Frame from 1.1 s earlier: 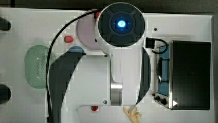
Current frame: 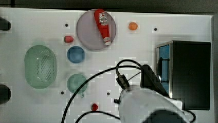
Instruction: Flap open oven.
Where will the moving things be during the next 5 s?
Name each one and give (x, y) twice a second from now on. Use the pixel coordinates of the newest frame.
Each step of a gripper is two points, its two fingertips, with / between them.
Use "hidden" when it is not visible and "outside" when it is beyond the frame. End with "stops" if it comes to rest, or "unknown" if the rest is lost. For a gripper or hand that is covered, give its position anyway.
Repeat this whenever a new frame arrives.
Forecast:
blue oven door with black handle: (164, 70) (164, 70) (164, 70) (164, 70) (164, 70) (164, 70) (164, 70) (154, 70) (147, 69) hidden hidden
gripper: (131, 95)/(126, 87) (146, 86)/(140, 81) (171, 78)/(164, 76) (174, 75)/(168, 74) (169, 74)/(164, 73) (170, 73)/(164, 73) (164, 72)/(158, 72) (149, 69)/(144, 70) (135, 71)/(131, 71) (131, 73)/(127, 73) (123, 62)/(119, 58)

